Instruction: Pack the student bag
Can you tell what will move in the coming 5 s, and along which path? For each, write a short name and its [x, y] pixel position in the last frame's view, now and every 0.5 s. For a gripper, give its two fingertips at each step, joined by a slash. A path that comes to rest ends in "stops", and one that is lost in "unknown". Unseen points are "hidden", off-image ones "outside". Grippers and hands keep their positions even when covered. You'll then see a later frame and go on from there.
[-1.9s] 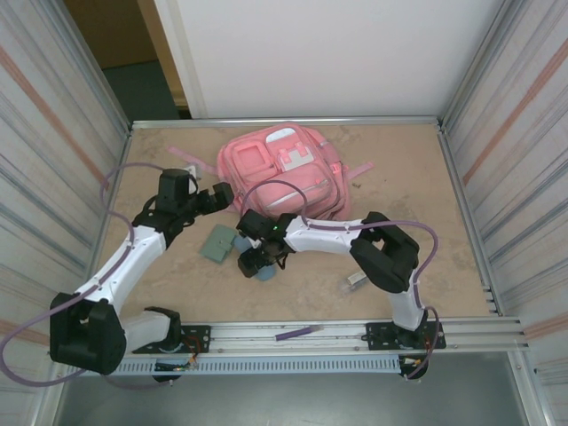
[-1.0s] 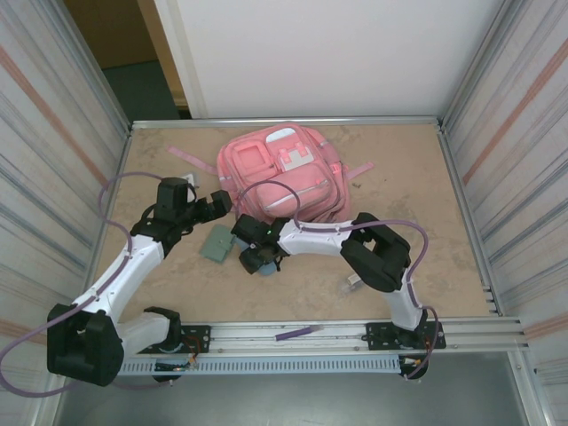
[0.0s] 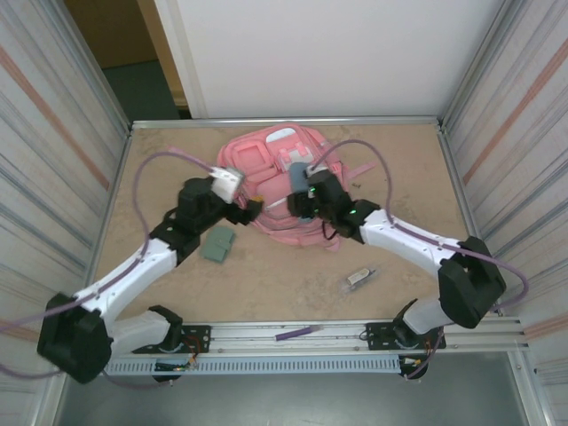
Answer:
blue glasses case: [302, 191] [355, 178] [353, 187] [351, 196] [333, 194] [309, 185] [296, 181] [287, 193] [275, 193] [271, 185] hidden
robot's left gripper: [234, 180]/[262, 197] [291, 196]/[305, 224] [291, 196]/[301, 212] [297, 194]/[297, 195] [294, 161]/[295, 161] [301, 159]/[301, 160] [297, 158]/[298, 158] [294, 158]/[294, 158] [295, 159]/[295, 159] [294, 157]/[295, 158] [293, 154]/[293, 154]
robot's right gripper: [295, 194]/[313, 192] [346, 176]/[364, 182] [353, 185]/[370, 191] [342, 194]/[358, 200] [334, 201]/[349, 209] [301, 179]/[312, 191] [290, 172]/[300, 188] [292, 181]/[300, 195] [274, 190]/[282, 204] [276, 188]/[279, 195] [276, 167]/[280, 175]

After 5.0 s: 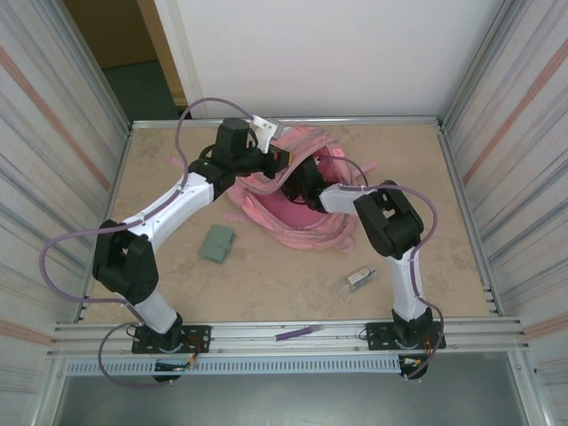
green wallet: [217, 243] [217, 243] [217, 243] [217, 243] [217, 243] [218, 245] [222, 253] [224, 255] [227, 257] stops
robot's left gripper: [293, 154]/[293, 154] [291, 152]/[291, 152] [287, 155]/[287, 155] [291, 177]/[292, 178] [269, 205]/[281, 211] [209, 226]/[225, 223] [212, 243]/[225, 237] [214, 260]/[224, 251] [216, 267]/[226, 259] [221, 265]/[225, 262] [225, 261]/[227, 259]
robot's right gripper: [277, 167]/[280, 175] [275, 159]/[279, 172] [298, 169]/[304, 185] [351, 180]/[361, 197] [339, 175]/[357, 183] [277, 193]/[296, 194] [236, 221]/[253, 226] [237, 240]/[251, 248] [225, 238]/[238, 248] [233, 229]/[249, 234] [233, 247]/[250, 247]

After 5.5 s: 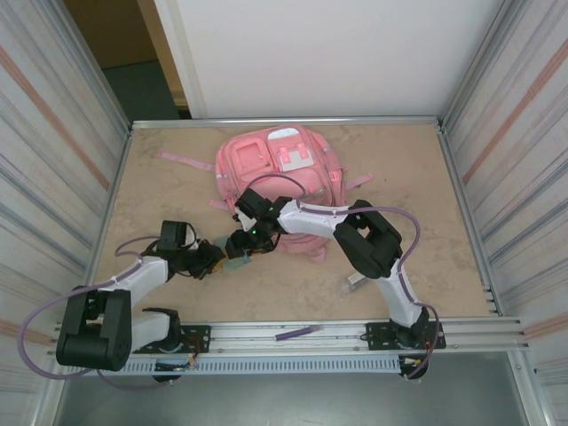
pink backpack: [281, 185] [281, 184] [281, 182] [281, 182] [281, 182] [281, 182] [281, 182] [281, 181] [284, 182] [295, 188] [301, 189]
green wallet: [231, 253] [229, 252] [227, 252] [224, 253] [225, 251] [249, 221] [310, 171] [340, 176] [346, 184] [347, 194] hidden
robot's left gripper: [224, 259]/[225, 257] [223, 259]/[225, 257] [221, 261]/[224, 257] [218, 263]/[222, 258] [219, 262]/[225, 254] [215, 235]/[225, 227] [257, 214]/[273, 225] [282, 209]/[287, 217] [291, 203]/[291, 204] [300, 164]/[300, 164] [317, 164]/[318, 164]
robot's right gripper: [230, 253]/[248, 250] [231, 250]/[248, 248] [225, 250]/[240, 250] [225, 252]/[235, 252] [225, 252]/[230, 252] [238, 232]/[241, 231] [318, 171]/[322, 173] [345, 183]/[348, 185] [348, 187]/[351, 189] [351, 198]/[354, 201] [325, 190]/[328, 194]

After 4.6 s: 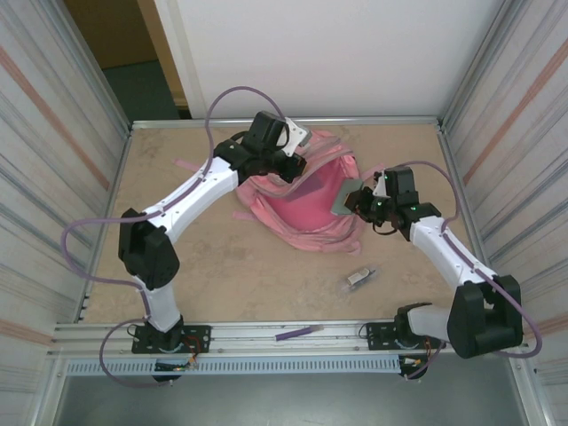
pink backpack: [297, 189] [302, 189] [307, 189] [311, 189] [309, 190] [302, 189] [279, 183] [274, 182] [268, 180] [266, 179] [272, 176]
robot's left gripper: [304, 164]/[305, 164] [319, 163]/[320, 163] [323, 161]/[324, 161] [322, 159]/[322, 159] [316, 163]/[316, 163] [299, 170]/[300, 170] [259, 174]/[260, 174] [289, 203]/[296, 210] [264, 188]/[276, 195] [206, 186]/[222, 182] [242, 207]/[253, 204]
robot's right gripper: [347, 199]/[351, 202] [321, 187]/[324, 191] [307, 174]/[310, 179] [301, 172]/[304, 178] [316, 169]/[323, 179] [351, 177]/[363, 187] [362, 201]/[377, 210] [364, 235]/[389, 246] [344, 220]/[366, 228] [301, 220]/[325, 222] [303, 219]/[325, 223]

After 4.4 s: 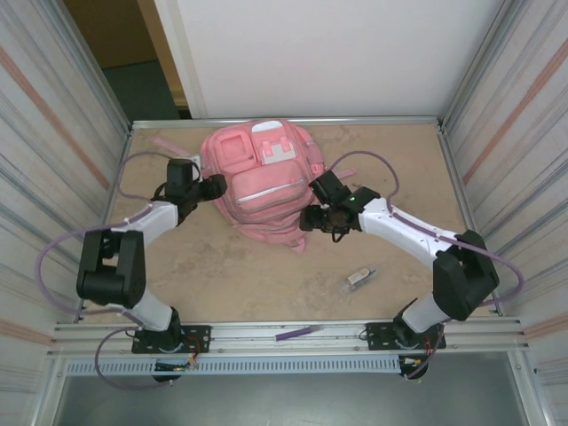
pink backpack: [264, 179] [271, 176] [278, 173] [281, 173] [283, 173] [272, 186] [265, 192] stops
robot's left gripper: [207, 183]/[223, 180] [236, 199]/[246, 195] [279, 231]/[291, 233] [224, 182]/[240, 179] [232, 182]/[242, 180] [231, 206]/[231, 205] [232, 219]/[232, 219] [233, 218]/[233, 217] [235, 220]/[236, 219] stops
robot's right gripper: [307, 219]/[331, 221] [299, 224]/[321, 226] [324, 200]/[343, 209] [312, 192]/[328, 199] [297, 197]/[314, 202] [305, 197]/[319, 202] [299, 176]/[314, 179] [274, 210]/[289, 199] [260, 252]/[258, 232] [256, 238]/[257, 225] [261, 223]/[262, 221]

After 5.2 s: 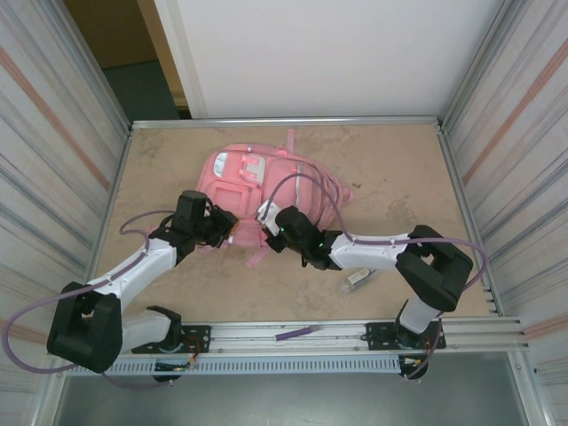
pink backpack: [267, 193] [265, 192] [265, 189] [266, 185] [267, 180] [264, 185] [257, 185] stops
robot's left gripper: [237, 221]/[238, 220] [234, 219]/[235, 218] [227, 217]/[227, 216] [218, 210]/[219, 208] [207, 183]/[212, 177] [196, 202]/[204, 191] [222, 227]/[231, 215] [233, 218]/[237, 212] [229, 213]/[229, 212] [218, 209]/[221, 205] [206, 201]/[215, 190]
robot's right gripper: [267, 219]/[268, 218] [274, 217]/[274, 217] [285, 219]/[286, 219] [293, 211]/[293, 211] [295, 205]/[295, 205] [277, 211]/[277, 211] [253, 217]/[254, 217] [243, 218]/[243, 218] [249, 217]/[249, 217] [270, 214]/[271, 214] [251, 215]/[251, 215]

